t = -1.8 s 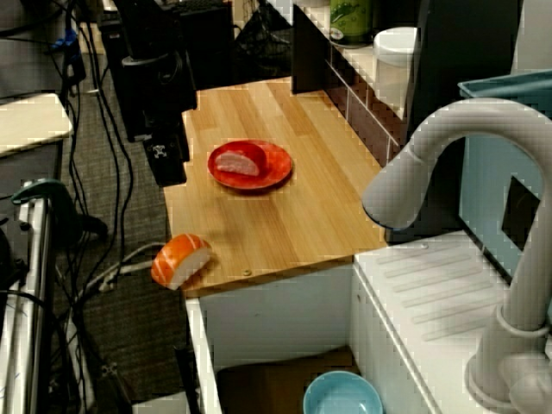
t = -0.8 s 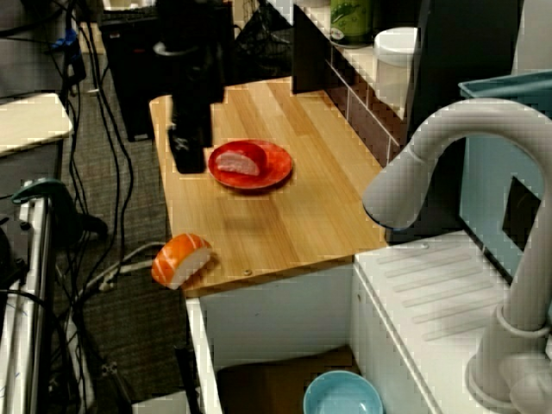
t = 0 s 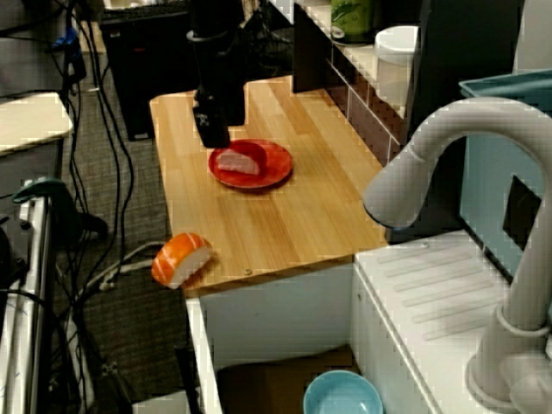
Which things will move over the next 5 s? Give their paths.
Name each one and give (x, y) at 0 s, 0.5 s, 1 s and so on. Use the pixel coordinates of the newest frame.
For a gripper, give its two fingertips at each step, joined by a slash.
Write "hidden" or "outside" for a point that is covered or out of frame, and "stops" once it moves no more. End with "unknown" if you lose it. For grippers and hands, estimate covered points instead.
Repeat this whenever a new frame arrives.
red tuna sushi: (240, 160) (240, 160) (240, 160) (240, 162) (238, 162) (240, 176) (248, 210) (263, 220) (275, 212) (283, 211) (280, 212)
black robot gripper: (216, 147)/(233, 124) (220, 153)/(236, 130) (226, 166)/(241, 141) (230, 173)/(240, 151) (229, 173)/(238, 154) (230, 188)/(239, 167) (237, 223)/(245, 199) (254, 234)/(259, 210) (268, 225)/(271, 202) (278, 224)/(278, 202) (275, 223)/(274, 195)

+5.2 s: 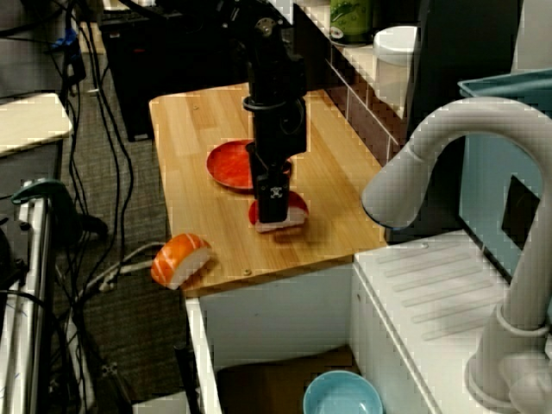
orange salmon sushi: (181, 261) (181, 261) (181, 261) (181, 261) (181, 261) (181, 261) (180, 261) (180, 261) (179, 251) (178, 240) (188, 189)
black robot gripper: (273, 221)/(271, 191) (246, 208)/(233, 190) (205, 224)/(188, 206) (186, 237)/(166, 220) (180, 247)/(158, 230) (177, 256)/(152, 240) (183, 260)/(156, 245) (189, 263)/(160, 249) (191, 256)/(163, 242) (192, 246)/(164, 231) (200, 195)/(173, 180)

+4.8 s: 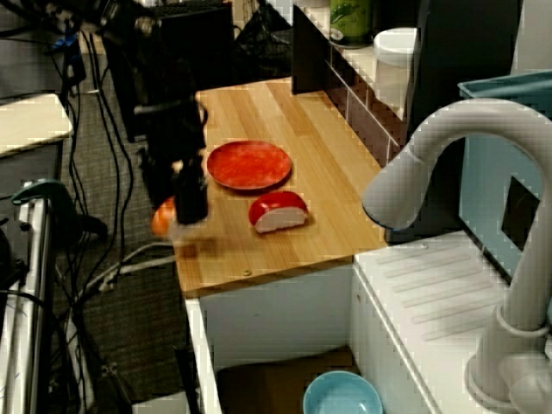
orange salmon sushi: (179, 216) (201, 150) (227, 141) (214, 148) (200, 156) (196, 163) (203, 167) (208, 168) stops
red plate: (249, 165) (249, 165) (249, 165) (233, 162) (218, 159) (213, 164) (215, 171) stops
black robot gripper: (193, 222)/(166, 206) (211, 154)/(184, 141) (236, 143)/(211, 135) (226, 155)/(198, 144) (216, 167)/(185, 153) (213, 168)/(181, 158) (222, 159)/(188, 160) (227, 138)/(193, 149) (215, 129)/(189, 137) (233, 150)/(216, 149) (251, 170)/(244, 161)

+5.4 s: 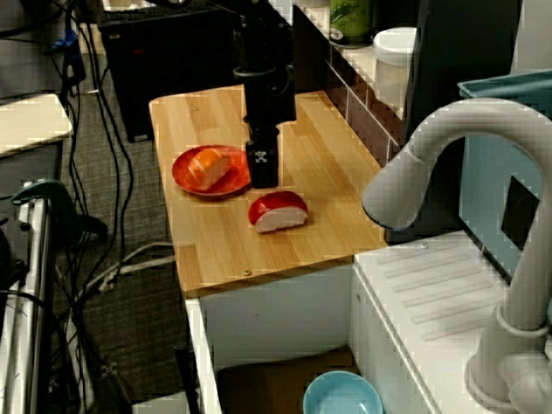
red tuna sushi: (279, 211) (279, 211) (279, 211) (279, 211) (279, 211) (283, 218) (290, 229) (300, 235) (306, 236) stops
black robot gripper: (265, 186)/(266, 171) (262, 187)/(265, 170) (260, 179)/(265, 160) (261, 178)/(266, 162) (263, 178)/(266, 164) (263, 195)/(267, 182) (262, 224)/(267, 210) (267, 241)/(272, 226) (261, 233)/(266, 219) (258, 208)/(259, 196) (269, 187)/(266, 178)

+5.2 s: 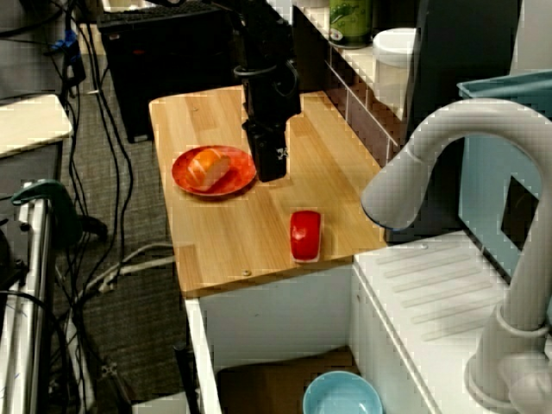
red tuna sushi: (305, 236) (305, 236) (307, 238) (310, 241) (312, 245) (317, 263) (325, 309) (333, 356) (335, 365) stops
black robot gripper: (273, 179)/(268, 171) (284, 191)/(278, 182) (298, 203)/(291, 195) (311, 215)/(304, 208) (306, 216)/(301, 207) (290, 230)/(285, 221) (275, 220)/(270, 212) (261, 210)/(254, 204) (229, 198)/(218, 186) (200, 182)/(188, 168) (189, 156)/(175, 143)

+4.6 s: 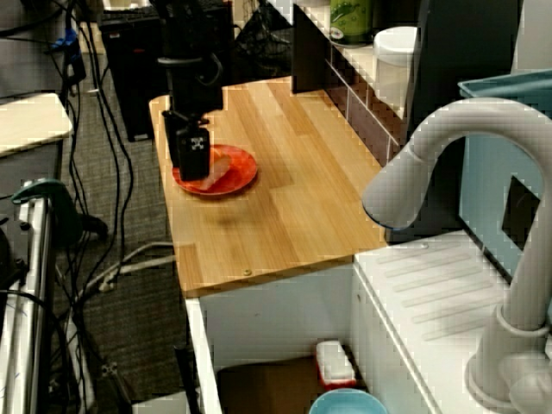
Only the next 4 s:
orange salmon sushi: (208, 168) (208, 168) (208, 168) (208, 168) (210, 169) (213, 169) (216, 170) (219, 155) (222, 138)
black robot gripper: (196, 179)/(184, 165) (192, 156)/(176, 143) (205, 155)/(179, 145) (215, 169)/(189, 155) (222, 175)/(193, 158) (225, 178)/(198, 159) (224, 179)/(204, 160) (226, 163)/(206, 145) (227, 144)/(207, 128)

